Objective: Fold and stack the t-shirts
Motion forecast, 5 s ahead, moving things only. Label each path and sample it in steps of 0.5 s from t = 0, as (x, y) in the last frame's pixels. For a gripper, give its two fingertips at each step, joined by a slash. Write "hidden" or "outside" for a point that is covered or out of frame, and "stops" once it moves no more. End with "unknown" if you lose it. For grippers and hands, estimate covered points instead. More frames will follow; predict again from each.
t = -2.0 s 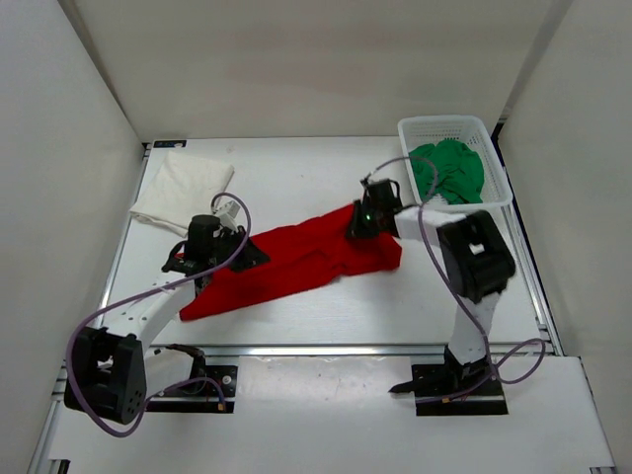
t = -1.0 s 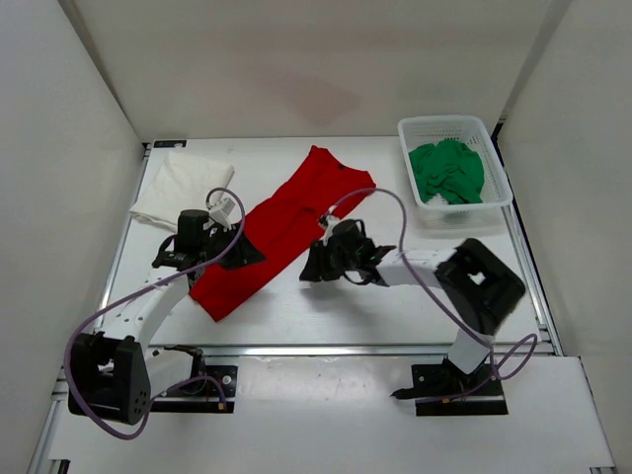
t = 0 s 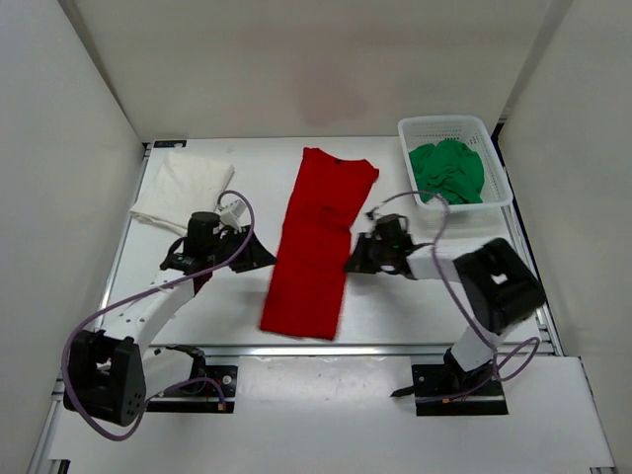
red t-shirt: (318, 243) (344, 249) (344, 249) (344, 249) (338, 255) (338, 242) (339, 231) (340, 220) (337, 223) stops
robot's left gripper: (269, 261)/(277, 259) (289, 318)/(303, 320) (309, 340)/(322, 343) (318, 343)/(318, 343) (297, 332)/(297, 332) (318, 238)/(319, 238) (301, 224)/(307, 222) (323, 253)/(330, 251) (313, 278)/(319, 276) (299, 276)/(307, 274) (289, 284)/(300, 280)
robot's right gripper: (343, 269)/(343, 269) (374, 303)/(384, 303) (387, 337)/(395, 338) (386, 336)/(386, 336) (370, 330)/(370, 330) (382, 244)/(382, 244) (381, 219)/(381, 219) (367, 215)/(367, 215) (341, 238)/(341, 238) (350, 206)/(350, 206) (367, 274)/(367, 274)

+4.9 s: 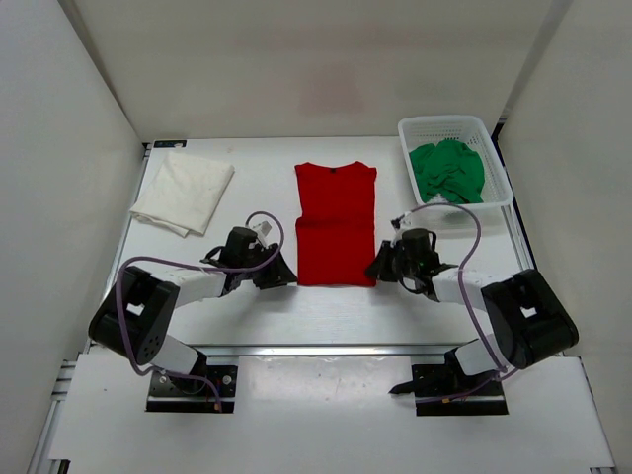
red t-shirt: (336, 224) (336, 224) (336, 226) (336, 236) (333, 238) (336, 220) (336, 220) (340, 210) (296, 195) (179, 186) (177, 187)
robot's left gripper: (287, 282)/(298, 279) (292, 284)/(303, 281) (301, 283)/(303, 282) (290, 301)/(290, 301) (296, 226)/(296, 226) (285, 197)/(300, 189) (282, 238)/(303, 226) (318, 221)/(319, 220) (293, 154)/(294, 153) (162, 211)/(165, 185) (162, 224)/(172, 197)
robot's right gripper: (366, 269)/(366, 269) (370, 271)/(379, 272) (367, 277)/(368, 277) (361, 305)/(361, 305) (366, 233)/(366, 233) (360, 188)/(367, 191) (355, 232)/(369, 235) (359, 250)/(372, 251) (366, 261)/(379, 263) (352, 277)/(363, 277) (354, 263)/(354, 263)

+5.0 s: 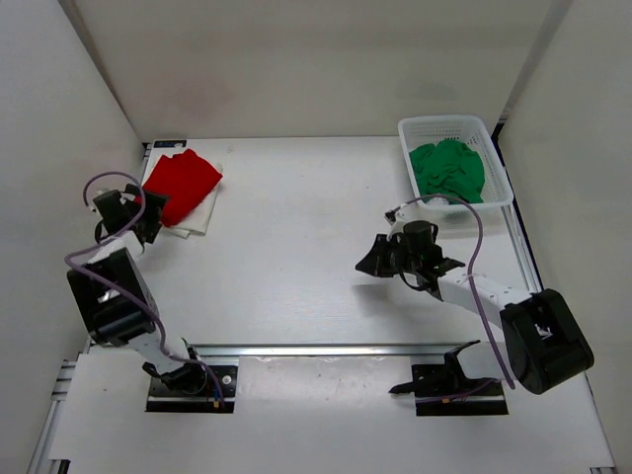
green t-shirt: (447, 172) (447, 172) (447, 172) (446, 172) (396, 145) (320, 154) (322, 270) (322, 270) (322, 270) (322, 264) (322, 240)
robot's left gripper: (160, 223)/(169, 196) (256, 223)/(257, 223) (308, 279)/(313, 279) (308, 279)/(312, 279) (292, 258)/(298, 256) (240, 231)/(245, 226) (233, 247)/(235, 241) (270, 267)/(281, 265) (306, 284)/(329, 287) (316, 277)/(316, 277) (247, 179)/(247, 179)
robot's right gripper: (356, 266)/(356, 266) (377, 204)/(377, 204) (447, 156)/(459, 161) (447, 161)/(447, 161) (434, 82)/(434, 82) (361, 70)/(362, 70) (365, 231)/(367, 231) (373, 234)/(374, 234) (378, 281)/(390, 282) (376, 255)/(376, 255) (387, 189)/(387, 189)

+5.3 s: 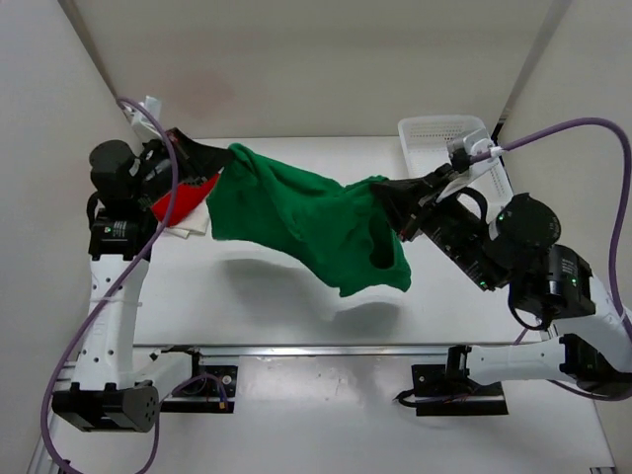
green t-shirt: (311, 217) (318, 222) (324, 225) (324, 225) (324, 225) (324, 225) (328, 222) (334, 216) (337, 217) (340, 217) (350, 223)
white plastic basket: (454, 165) (454, 165) (454, 165) (455, 165) (470, 163) stops
robot's left gripper: (231, 151)/(231, 151) (229, 163)/(229, 163) (230, 177)/(249, 159) (264, 246)/(265, 245) (243, 289)/(248, 287) (237, 307)/(249, 297) (248, 301)/(248, 301) (241, 238)/(241, 238) (246, 238)/(246, 238) (263, 229)/(263, 229) (258, 165)/(258, 165)
robot's right gripper: (374, 180)/(374, 180) (405, 143)/(405, 143) (384, 136)/(395, 137) (390, 181)/(390, 181) (415, 176)/(419, 177) (380, 213)/(386, 213) (384, 239)/(391, 240) (434, 260)/(444, 265) (436, 260)/(443, 263) (431, 263)/(431, 263) (440, 195)/(440, 195)

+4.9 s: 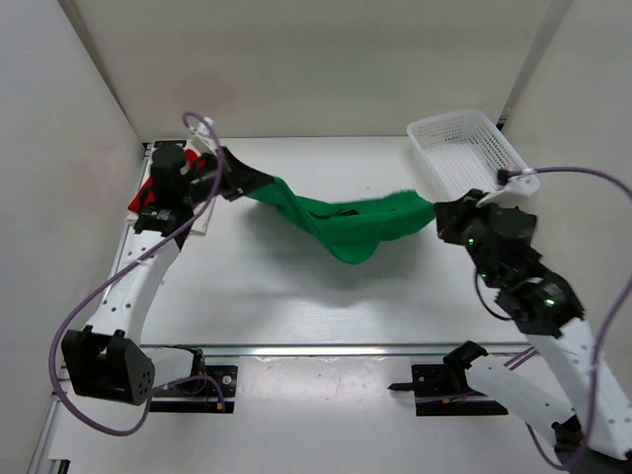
green t-shirt: (346, 219) (330, 244) (310, 198) (309, 166) (309, 194) (312, 219) (313, 219) (312, 210) (311, 207) stops
robot's left gripper: (271, 177)/(271, 177) (192, 138)/(192, 138) (230, 137)/(230, 137) (168, 83)/(168, 83) (203, 224)/(203, 224) (214, 274)/(214, 274) (215, 253)/(215, 253) (208, 234)/(208, 234) (205, 232)/(206, 228) (204, 248)/(211, 237) (219, 261)/(224, 251)
robot's right gripper: (435, 203)/(435, 203) (462, 119)/(462, 119) (403, 110)/(403, 110) (441, 35)/(441, 35) (416, 252)/(416, 252) (411, 286)/(411, 286) (416, 274)/(416, 274) (411, 212)/(411, 212) (400, 180)/(400, 180) (405, 213)/(405, 213) (412, 239)/(421, 244)

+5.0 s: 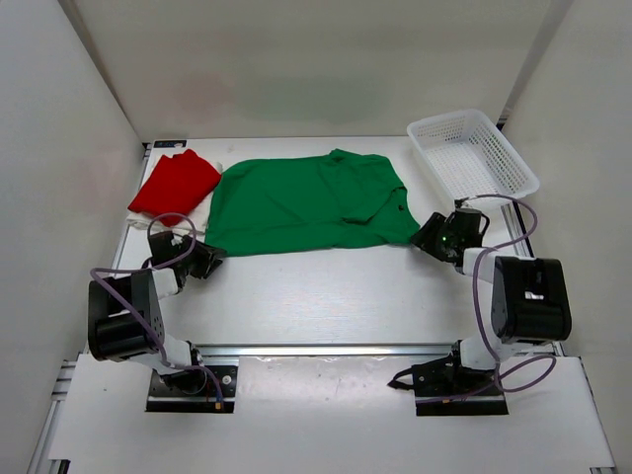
green t-shirt: (310, 204) (310, 204) (315, 215) (318, 220) (318, 220) (323, 217) (327, 220) (327, 216) (322, 189) (318, 163) (326, 204)
robot's left gripper: (219, 261)/(224, 251) (219, 253)/(219, 253) (216, 272)/(219, 265) (210, 274)/(216, 261) (211, 263)/(212, 258) (217, 227)/(217, 226) (168, 121)/(168, 121) (204, 145)/(204, 144) (216, 98)/(216, 98) (225, 190)/(225, 190) (222, 232)/(222, 232)
robot's right gripper: (412, 239)/(421, 244) (415, 234)/(415, 234) (422, 266)/(426, 269) (418, 271)/(427, 277) (416, 258)/(422, 263) (422, 249)/(422, 249) (468, 140)/(468, 140) (425, 147)/(425, 147) (438, 56)/(438, 56) (410, 173)/(410, 173) (416, 250)/(416, 250)

